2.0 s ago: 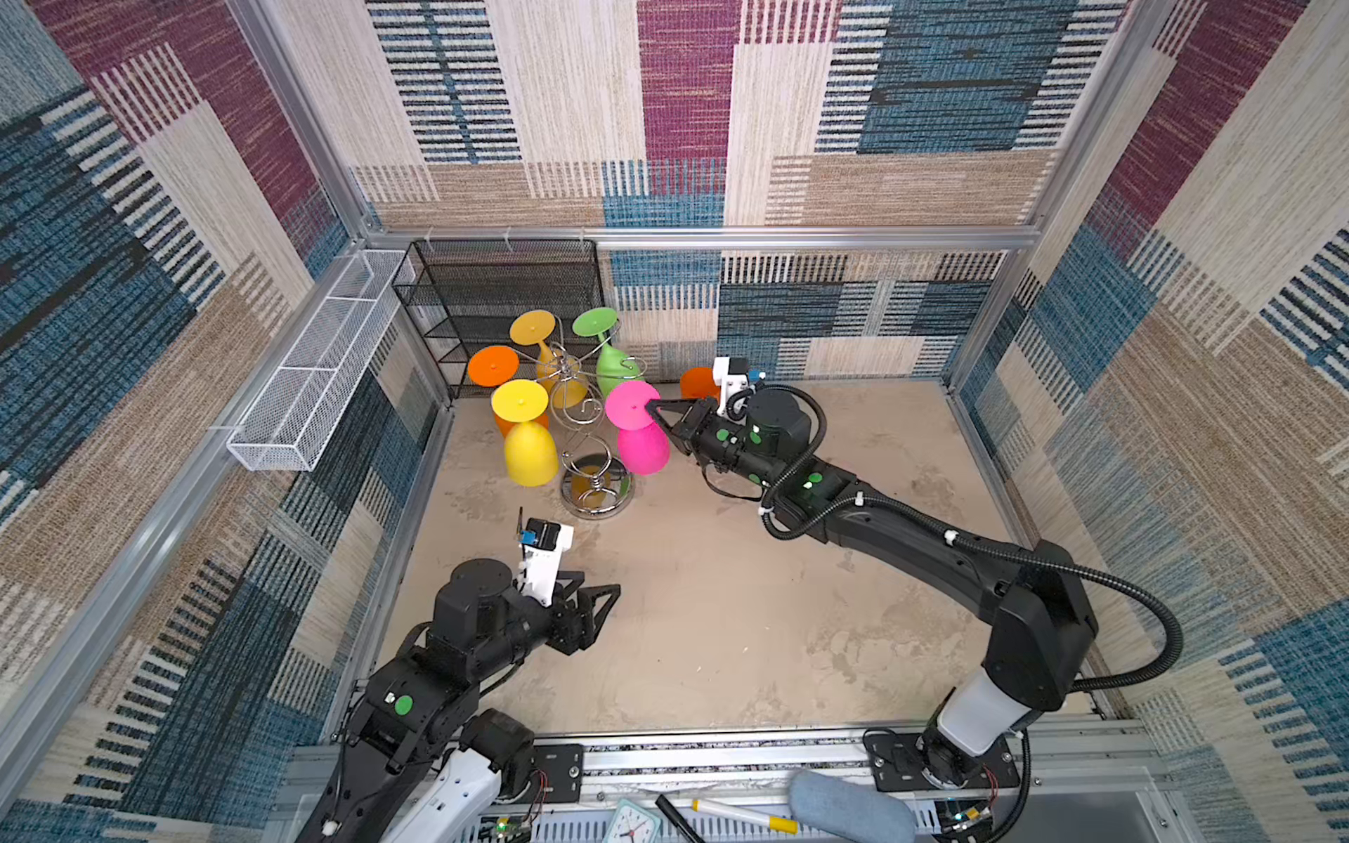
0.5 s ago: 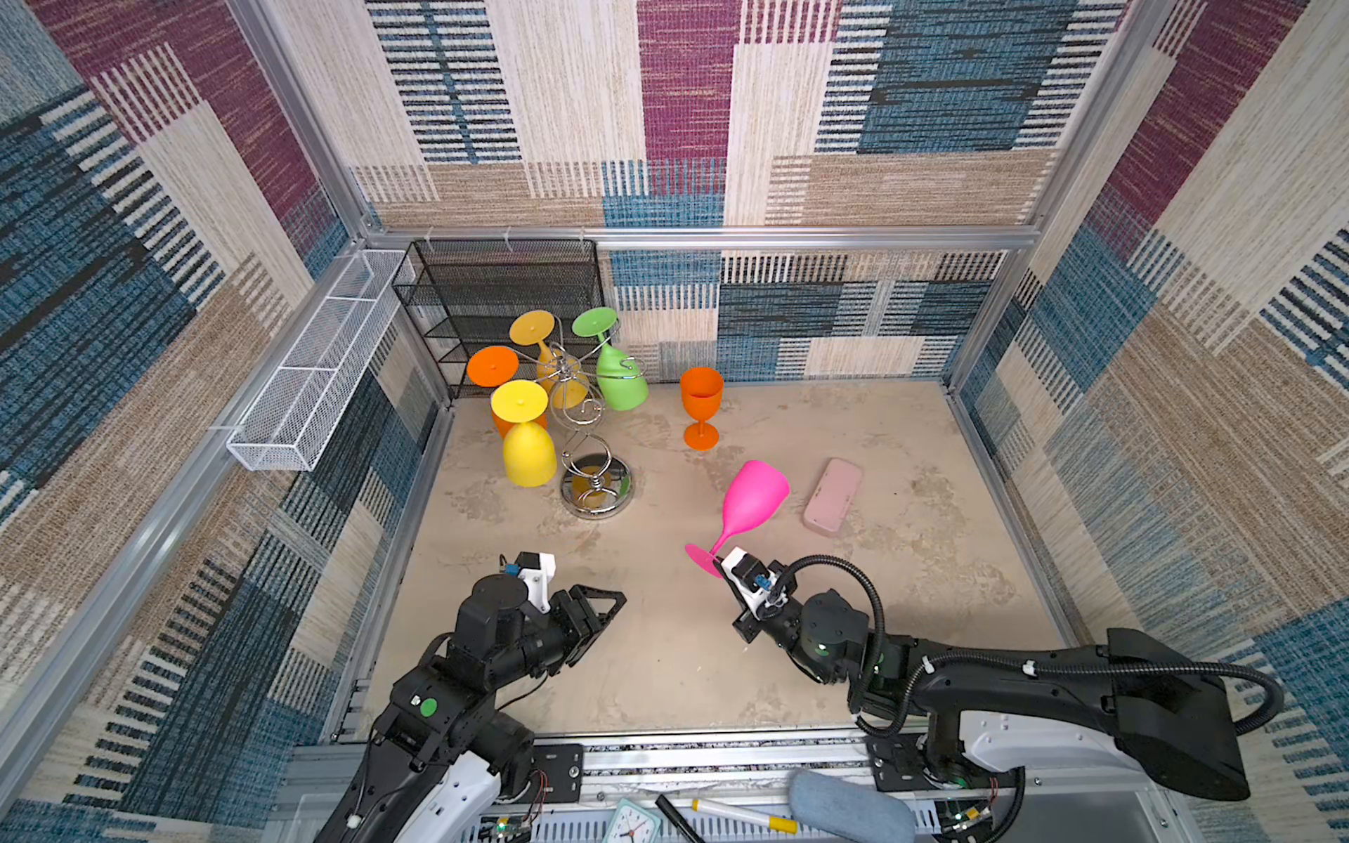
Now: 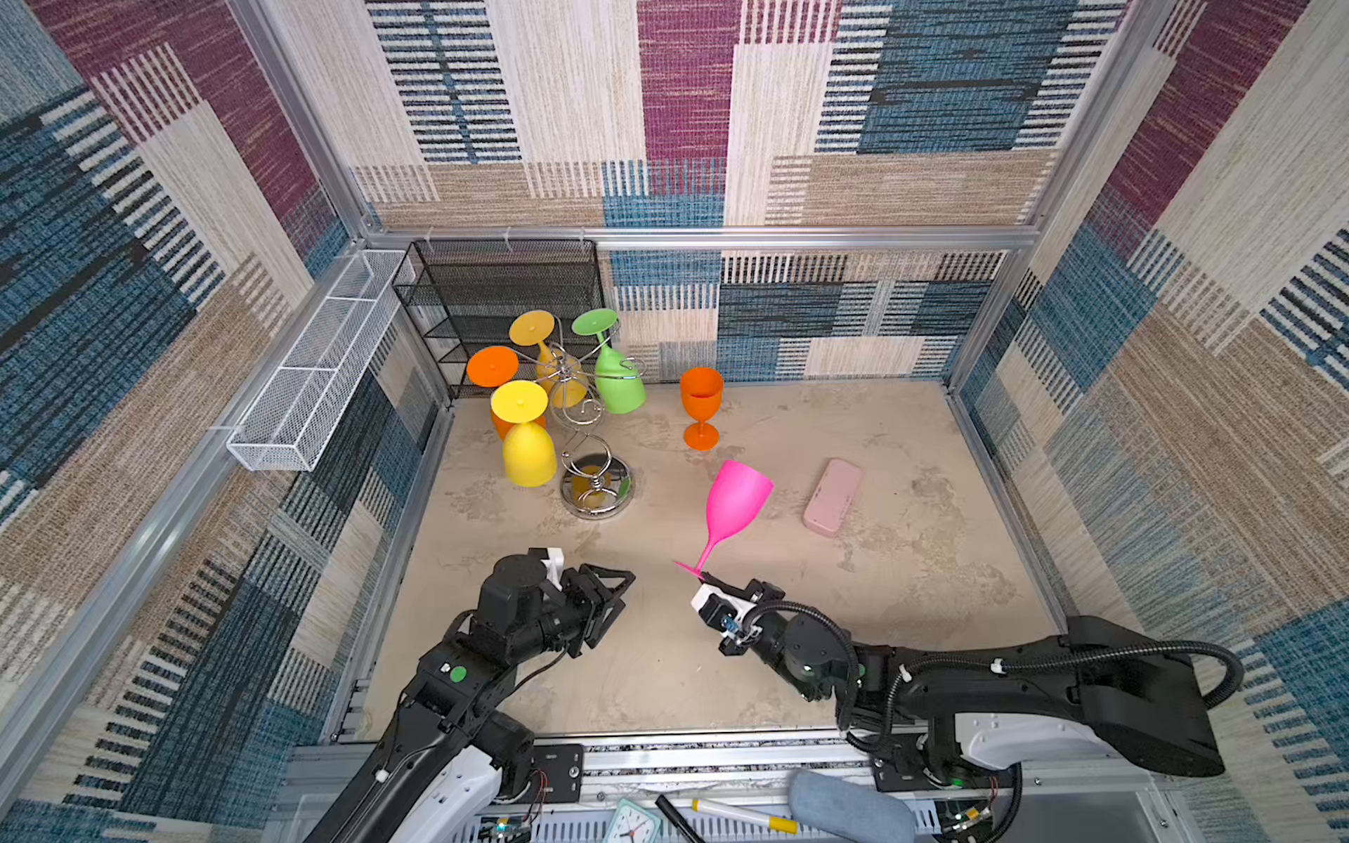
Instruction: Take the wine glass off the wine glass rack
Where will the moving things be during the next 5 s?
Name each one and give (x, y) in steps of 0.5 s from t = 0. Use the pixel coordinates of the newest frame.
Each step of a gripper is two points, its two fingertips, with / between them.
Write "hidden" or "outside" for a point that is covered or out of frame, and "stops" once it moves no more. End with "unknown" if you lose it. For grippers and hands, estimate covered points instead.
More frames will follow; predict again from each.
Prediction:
pink wine glass: (731, 508) (712, 512) (699, 513) (699, 513) (702, 524) (700, 532) (697, 526) (694, 522) (693, 521) (699, 511) (734, 459)
robot's left gripper: (623, 602)/(633, 576) (638, 588)/(647, 560) (650, 586)/(658, 562) (660, 571)/(661, 570) (657, 576)/(658, 574) (660, 573)/(661, 572) (662, 566)/(663, 565) (659, 563)/(660, 561) (658, 564)/(658, 562) (655, 569)/(661, 553) (641, 568)/(654, 546)
robot's right gripper: (702, 578)/(703, 575) (687, 588)/(688, 586) (677, 587)/(678, 585) (672, 588)/(673, 585) (669, 585)/(690, 552) (707, 496)/(738, 471) (691, 493)/(712, 483) (692, 514)/(706, 507) (691, 512)/(696, 510) (689, 504)/(690, 503) (729, 442)/(731, 442)

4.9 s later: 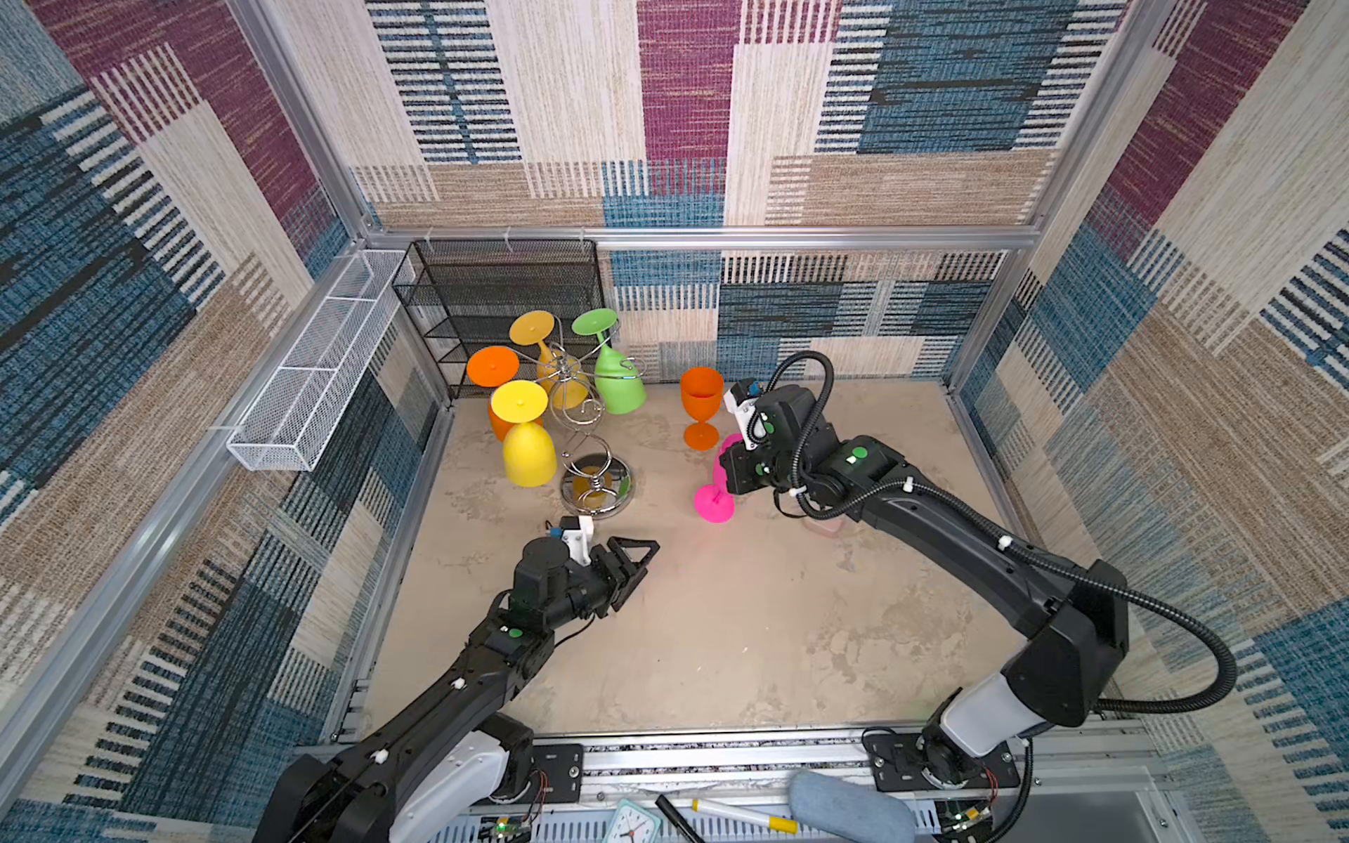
pink wine glass: (727, 474) (761, 400) (759, 385) (754, 390) (748, 400) stops
robot's left gripper: (645, 568)/(656, 545) (631, 576)/(652, 555) (629, 578)/(653, 558) (631, 581)/(655, 560) (634, 579)/(658, 558) (635, 574)/(659, 553) (630, 569)/(655, 550) (603, 570)/(633, 556) (583, 530)/(614, 518) (528, 460)/(549, 440) (510, 445)/(514, 424)
robot's right gripper: (721, 460)/(723, 460) (751, 389)/(752, 389) (745, 366)/(747, 366) (736, 381)/(737, 380) (735, 391)/(736, 390) (722, 394)/(746, 386) (731, 353)/(770, 342) (758, 374)/(804, 366) (737, 418)/(777, 411) (725, 441)/(761, 432) (706, 461)/(740, 445)

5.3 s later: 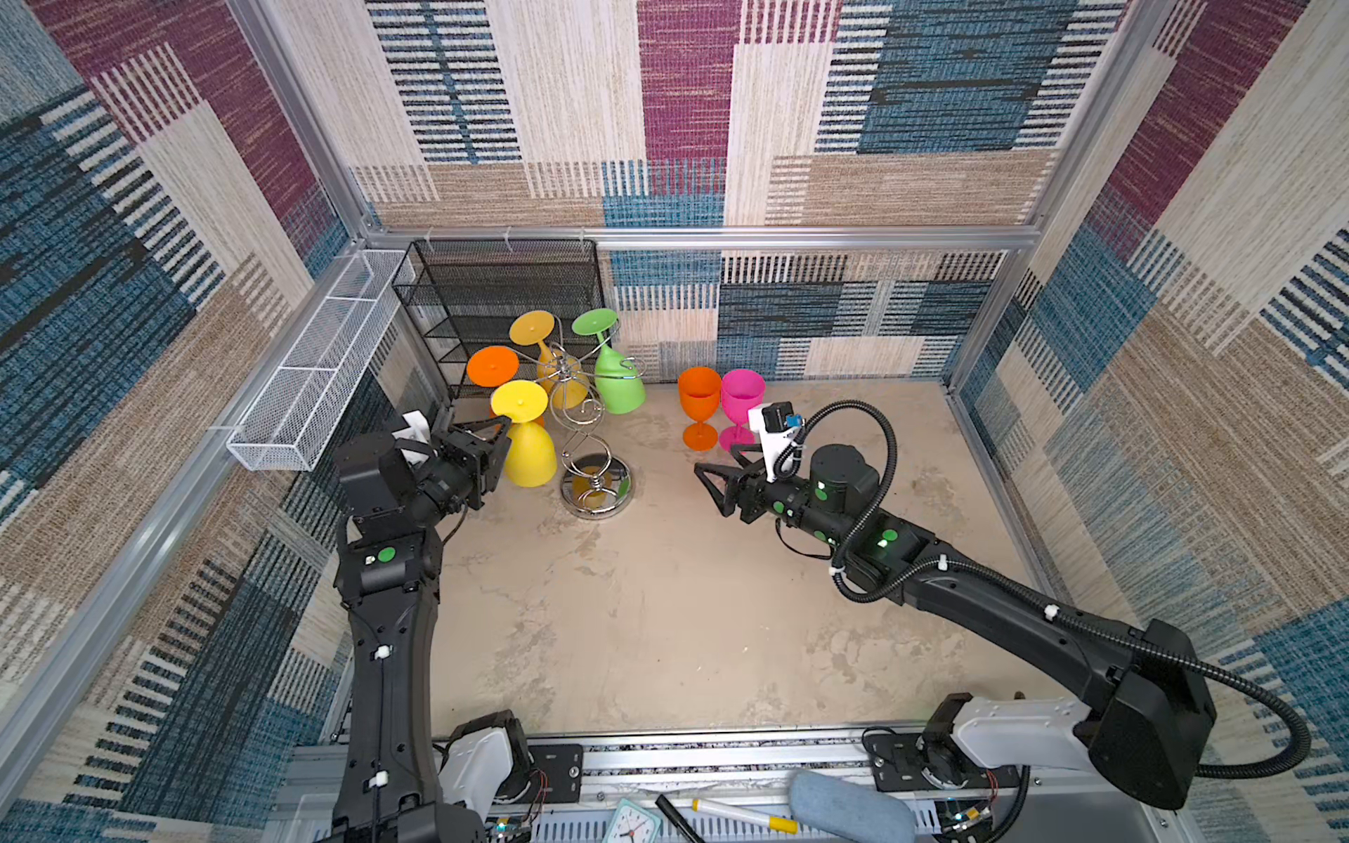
robot's left gripper: (506, 438)/(507, 418) (502, 416)/(500, 398) (500, 408)/(499, 399) (501, 413)/(500, 403) (504, 422)/(503, 408) (516, 420)/(514, 407) (517, 413)/(516, 401) (514, 410)/(513, 401) (518, 417)/(517, 403) stops

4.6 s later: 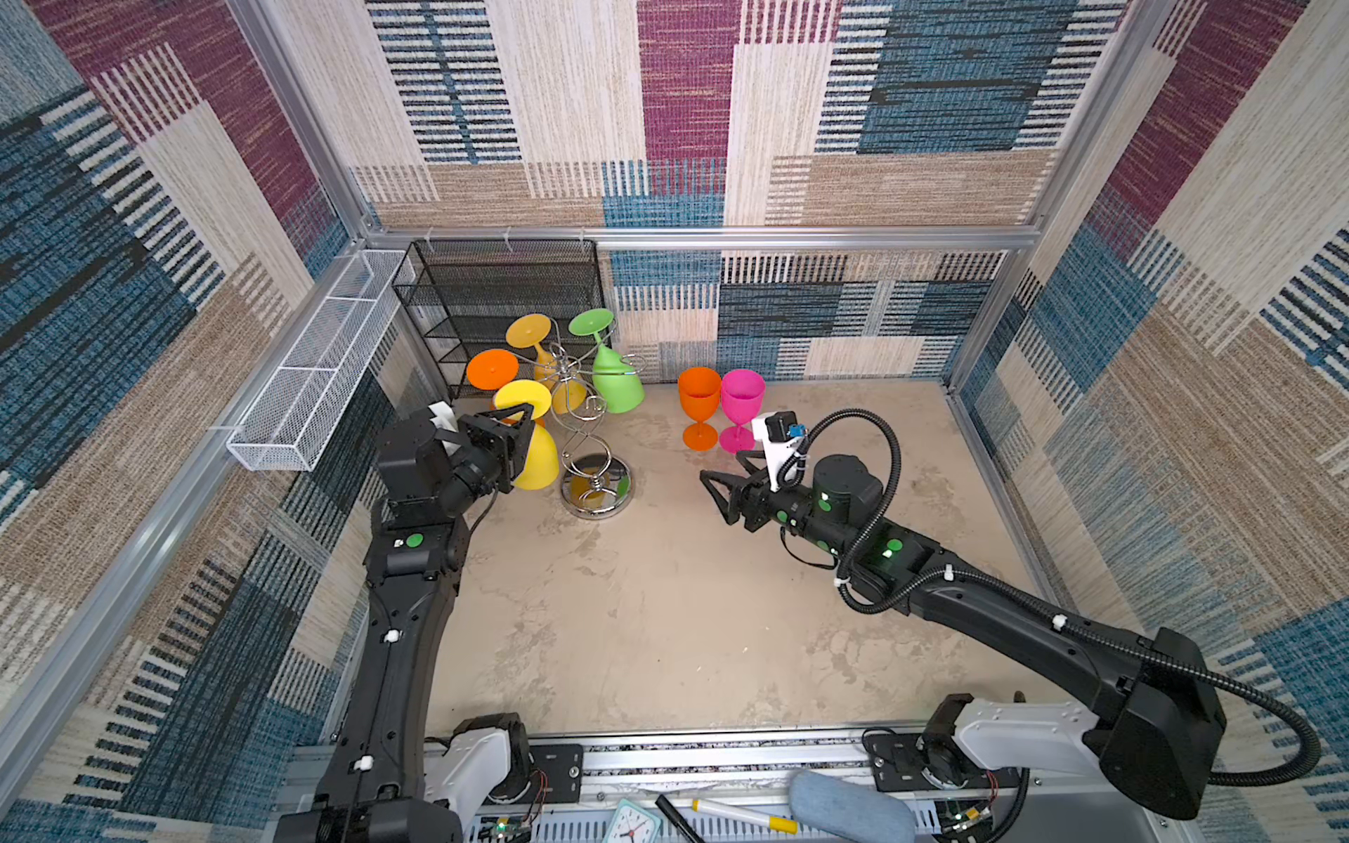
robot's left gripper: (530, 420)/(529, 405) (524, 412)/(523, 399) (523, 411)/(522, 401) (520, 409)/(520, 406) (519, 409)/(519, 407) (515, 405)/(515, 403) (510, 409)/(510, 407) (506, 412)/(506, 410) (505, 408)/(505, 406) (507, 392)/(507, 390) (519, 388)/(519, 386)

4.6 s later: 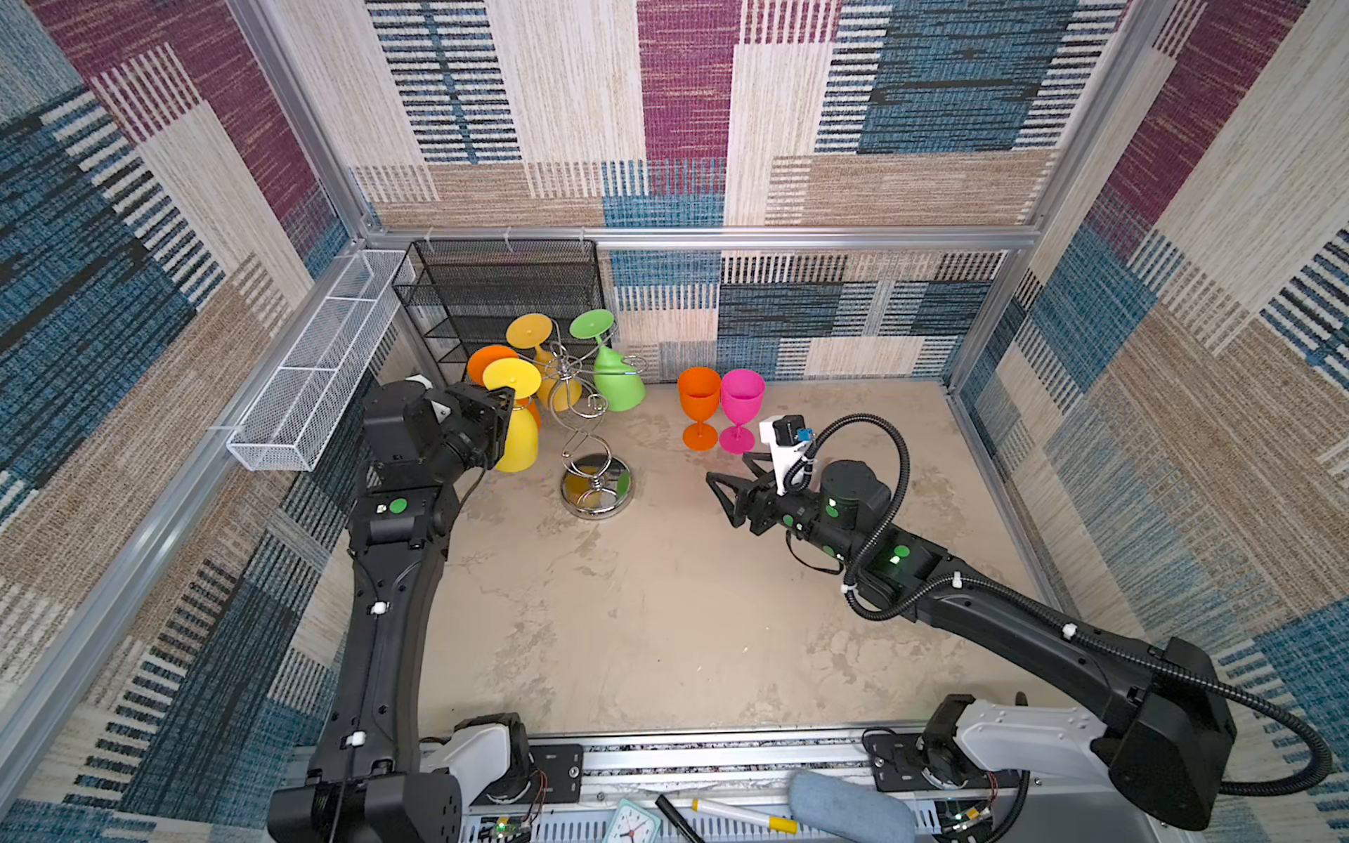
yellow wine glass: (512, 417) (524, 422) (536, 427) (551, 442) (588, 480) (645, 516) (708, 552) (729, 516) (756, 494) (777, 478) (781, 472)
robot's left gripper: (510, 392)/(510, 390) (522, 387)/(522, 385) (534, 399)/(534, 397) (544, 424)/(545, 421) (584, 476)/(584, 474) (640, 519)/(641, 518) (715, 577)/(717, 578) (750, 576)/(752, 579) (765, 553)/(766, 555) (784, 543)/(785, 545) (796, 536)/(797, 538)
robot's right gripper: (707, 477)/(741, 458) (708, 477)/(742, 458) (706, 476)/(741, 458) (705, 476)/(739, 458) (713, 488)/(748, 474) (748, 510)/(784, 511) (800, 507)/(833, 521) (830, 505)/(855, 527) (819, 523)/(835, 546) (814, 525)/(824, 545) (813, 530)/(817, 539)

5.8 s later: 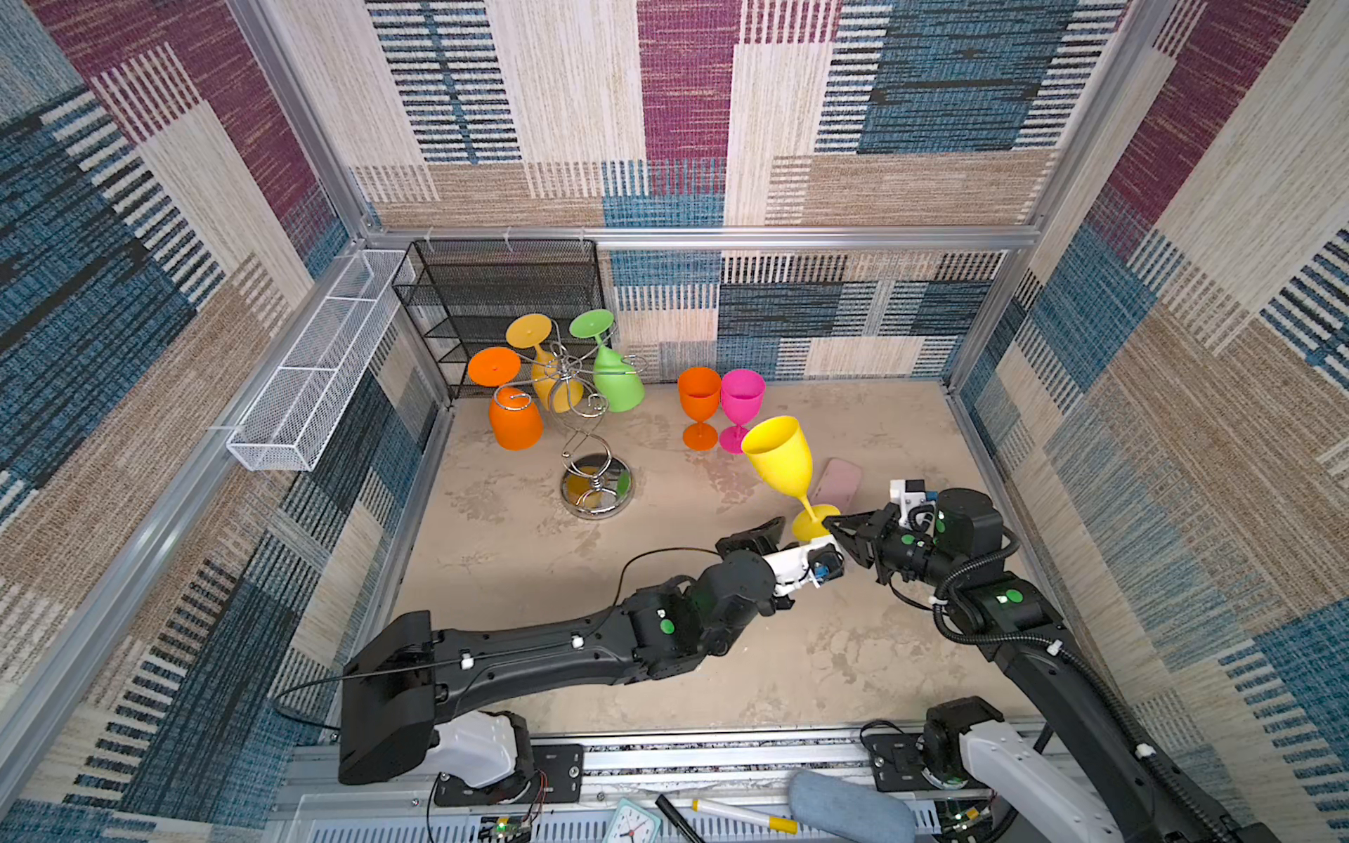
yellow wine glass: (788, 470) (796, 460) (803, 451) (803, 447) (805, 447) (803, 447) (765, 457) (731, 455) (706, 445) stops
robot's left gripper: (782, 519)/(795, 542) (751, 506)/(770, 539) (739, 443)/(759, 470) (763, 450)/(782, 473) (780, 446)/(792, 460) (794, 449)/(795, 451) (774, 450)/(776, 451) (744, 472)/(746, 473) (724, 441)/(725, 442) stops
robot's right gripper: (824, 521)/(825, 523) (845, 492)/(846, 493) (849, 490)/(850, 491) (850, 483)/(851, 483) (849, 481)/(850, 482) (847, 474)/(853, 478) (848, 433)/(881, 450) (864, 407)/(901, 431) (857, 411)/(895, 432) stops

